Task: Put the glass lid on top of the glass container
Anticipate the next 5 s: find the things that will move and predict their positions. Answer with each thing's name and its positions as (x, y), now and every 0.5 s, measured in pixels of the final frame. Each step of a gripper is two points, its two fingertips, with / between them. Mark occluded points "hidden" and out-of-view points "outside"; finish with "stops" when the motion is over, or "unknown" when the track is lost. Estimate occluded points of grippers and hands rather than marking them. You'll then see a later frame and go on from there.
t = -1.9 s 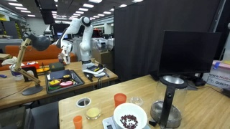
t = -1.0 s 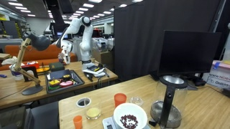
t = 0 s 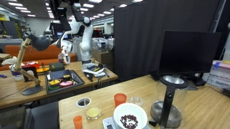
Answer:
gripper: (82, 20)/(70, 30) (89, 31)/(76, 37) (108, 46)/(95, 48) (111, 47)/(98, 49) (111, 47)/(99, 48) (120, 65)/(109, 63) (125, 68)/(115, 65) (127, 73)/(117, 70) (137, 82)/(126, 79) (138, 84)/(128, 80) (139, 86)/(129, 82)

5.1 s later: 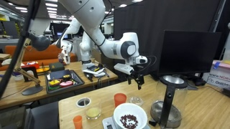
clear glass lid: (136, 101) (136, 101) (136, 101) (137, 102) (135, 98) (133, 91) (126, 90) (119, 90) (118, 91) (111, 94) (107, 95)
gripper: (140, 89)/(130, 84) (143, 98)/(134, 92) (141, 102)/(134, 96) (139, 101)/(136, 98) (139, 96)/(137, 94) (136, 83)/(133, 82) (129, 89)/(126, 87) (121, 89)/(118, 88) (121, 89)/(118, 88) (113, 92)/(110, 90) (108, 93)/(106, 92)

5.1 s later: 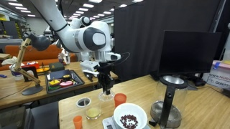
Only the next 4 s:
clear glass lid: (106, 96) (103, 97) (99, 98) (94, 99) stops
gripper: (108, 93)/(106, 92) (106, 94)/(104, 92) (99, 95)/(96, 93) (96, 95)/(92, 94) (96, 96)/(92, 95) (95, 97)/(92, 95) (98, 98)/(91, 95) (102, 94)/(94, 89) (102, 93)/(93, 88)

